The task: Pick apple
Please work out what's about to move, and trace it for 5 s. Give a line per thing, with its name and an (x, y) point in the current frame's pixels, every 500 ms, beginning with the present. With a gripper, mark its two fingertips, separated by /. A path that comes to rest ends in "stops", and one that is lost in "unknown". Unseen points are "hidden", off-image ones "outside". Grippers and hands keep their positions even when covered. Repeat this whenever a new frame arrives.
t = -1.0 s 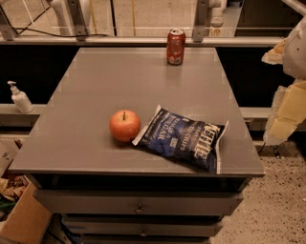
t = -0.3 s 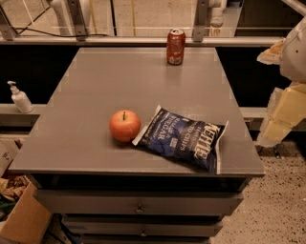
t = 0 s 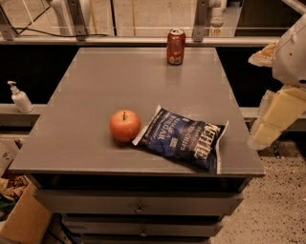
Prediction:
robot gripper: (253, 146)/(250, 61) (221, 153)/(223, 67) (179, 162)/(189, 77) (174, 162)/(186, 77) (149, 162)/(167, 83) (125, 163)/(147, 92) (112, 163)/(134, 101) (111, 157)/(131, 104) (110, 151)/(127, 107) (112, 140)/(120, 115) (112, 134)/(120, 112)

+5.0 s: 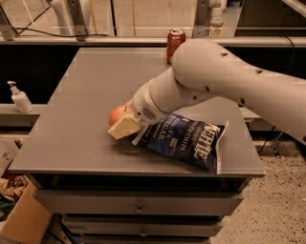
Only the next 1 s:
red apple: (124, 121) (116, 102) (109, 80)
robot gripper: (112, 134)/(120, 112) (103, 112)/(112, 91) (94, 89)/(104, 70)

